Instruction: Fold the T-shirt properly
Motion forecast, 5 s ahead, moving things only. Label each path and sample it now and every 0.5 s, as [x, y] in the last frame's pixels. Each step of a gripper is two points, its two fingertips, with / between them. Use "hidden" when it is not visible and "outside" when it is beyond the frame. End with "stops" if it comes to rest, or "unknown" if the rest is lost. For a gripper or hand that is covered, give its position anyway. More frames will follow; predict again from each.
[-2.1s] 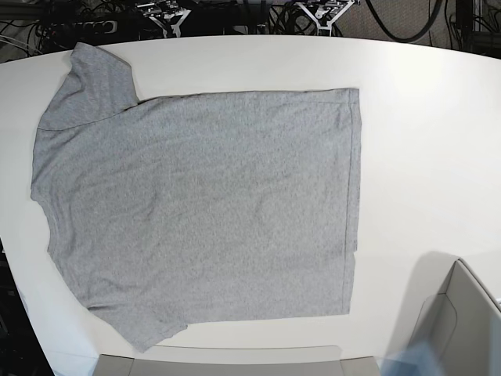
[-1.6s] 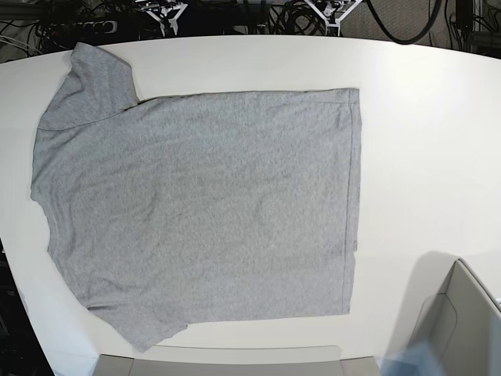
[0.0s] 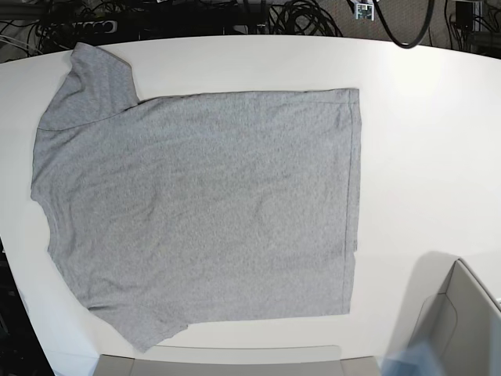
robot's left gripper: outside [399, 45]/[399, 45] [392, 63]/[377, 60] [383, 75]/[369, 71] [383, 76]/[369, 72] [383, 75]/[369, 71] [383, 75]/[369, 72] [383, 76]/[369, 72] [366, 88]/[355, 87] [366, 75]/[358, 75] [365, 86]/[356, 87]
robot's right gripper: outside [140, 51]/[139, 51] [134, 69]/[123, 69] [58, 102]/[44, 101] [54, 58]/[45, 54] [66, 56]/[56, 53] [48, 62]/[38, 58] [71, 74]/[61, 70] [76, 81]/[69, 76] [76, 81]/[69, 76] [82, 76]/[73, 71]

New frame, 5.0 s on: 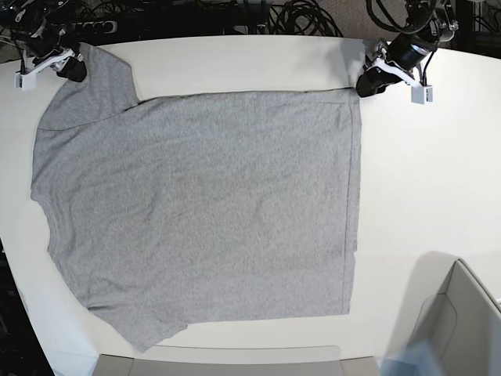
grey T-shirt: [193, 204] [193, 204] [196, 195] [200, 186] [203, 177] [203, 182] [203, 195] [203, 212] [203, 217] [202, 221] [203, 223]
robot's left gripper: [366, 86]/[357, 86] [332, 88]/[323, 87] [327, 91]/[326, 91] [339, 87]/[338, 87] [364, 77]/[363, 77] [372, 88]/[371, 88] [372, 107]/[371, 108] [363, 140]/[362, 140] [367, 164]/[366, 165] [360, 187]/[359, 188] [361, 203]/[360, 204]
robot's right gripper: [82, 76]/[72, 71] [79, 77]/[73, 74] [84, 82]/[82, 81] [70, 68]/[69, 68] [58, 57]/[57, 57] [49, 81]/[48, 81] [47, 114]/[46, 114] [45, 139]/[44, 139] [42, 151]/[41, 151] [54, 189]/[53, 189] [62, 191]/[61, 191]

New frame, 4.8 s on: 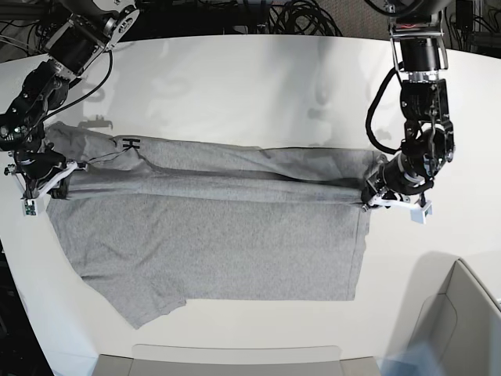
robot's left gripper: [362, 198]/[361, 199] [363, 208]/[362, 208] [368, 214]/[367, 214] [356, 212]/[348, 215] [372, 208]/[364, 212] [369, 188]/[361, 191] [369, 179]/[361, 182] [369, 179]/[361, 182] [367, 177]/[359, 180] [361, 175]/[353, 178] [351, 171]/[343, 173]
robot's right gripper: [59, 193]/[58, 193] [59, 204]/[58, 204] [69, 215]/[68, 214] [71, 219]/[60, 217] [41, 209]/[31, 206] [58, 136]/[51, 131] [70, 148]/[65, 143] [65, 150]/[59, 145] [57, 151]/[52, 146] [52, 141]/[47, 137] [55, 151]/[41, 144]

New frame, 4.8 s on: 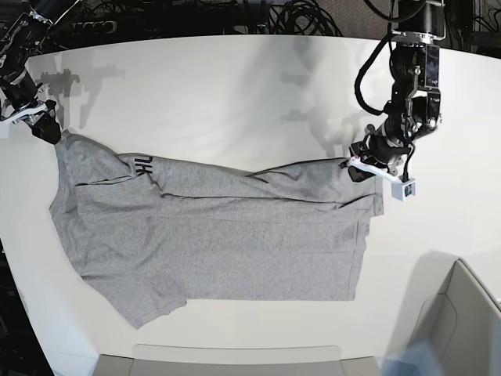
grey T-shirt: [203, 229] [203, 229] [203, 229] [203, 229] [203, 229] [203, 229] [204, 229] [204, 229] [204, 229] [205, 222] [208, 212]
robot's left gripper: [351, 171]/[343, 173] [351, 171]/[343, 174] [351, 165]/[343, 167] [350, 163]/[342, 165] [352, 160]/[344, 161] [352, 160]/[344, 162] [375, 168]/[363, 174] [371, 162]/[360, 173] [380, 160]/[370, 172] [354, 169]/[351, 171] [371, 160]/[370, 161]
robot's right gripper: [52, 143]/[44, 138] [56, 153]/[41, 146] [57, 151]/[48, 147] [61, 153]/[52, 147] [57, 152]/[49, 146] [57, 157]/[50, 151] [77, 163]/[70, 158] [72, 158]/[65, 152] [72, 158]/[65, 152] [70, 153]/[69, 153] [47, 154]/[46, 154]

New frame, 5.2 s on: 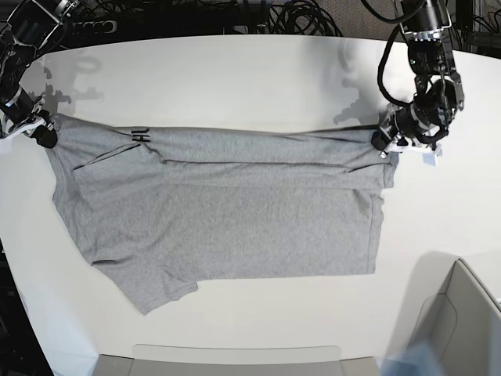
grey T-shirt: [211, 204] [215, 177] [216, 160] [216, 151] [216, 150] [216, 150] [216, 150] [216, 150] [216, 148] [218, 142] [219, 138]
robot's left gripper: [373, 145]/[372, 146] [378, 111]/[377, 112] [381, 83]/[380, 84] [383, 68]/[382, 68] [402, 60]/[392, 65] [427, 83]/[417, 89] [406, 152]/[394, 156] [386, 166]/[375, 171] [387, 167]/[376, 172] [387, 167]/[377, 171] [385, 163]/[374, 168]
robot's right gripper: [49, 145]/[48, 145] [55, 113]/[54, 113] [45, 96]/[44, 96] [44, 94]/[43, 93] [32, 102]/[24, 101] outside [53, 216]/[43, 218] [114, 229]/[105, 231] [111, 188]/[102, 190] [91, 182]/[81, 183] [85, 240]/[73, 239]

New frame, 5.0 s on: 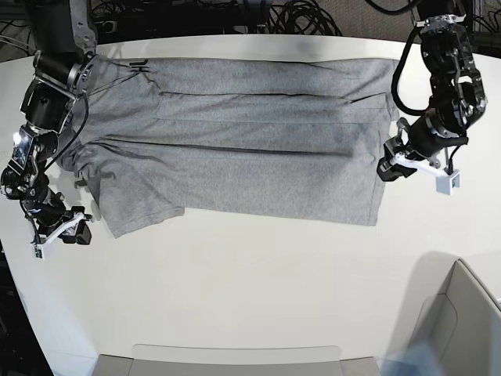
grey T-shirt: [219, 138] [219, 138] [219, 138] [219, 138] [219, 138] [221, 139] [227, 144] [229, 158] [229, 159] [229, 156] [229, 143]
robot's left gripper: [386, 163]/[375, 168] [385, 157]/[375, 163] [393, 196]/[380, 203] [387, 198]/[373, 203] [372, 202]/[358, 206] [361, 206]/[350, 208] [383, 210]/[381, 211] [381, 223]/[377, 225] [376, 213]/[375, 213] [385, 211]/[384, 211] [382, 196]/[381, 196]
robot's right gripper: [87, 240]/[75, 238] [107, 220]/[96, 218] [113, 217]/[102, 216] [113, 217]/[102, 215] [113, 217]/[103, 215] [121, 219]/[114, 218] [121, 253]/[120, 253] [120, 277]/[119, 277] [121, 272]/[121, 272] [110, 254]/[109, 254] [94, 228]/[93, 228]

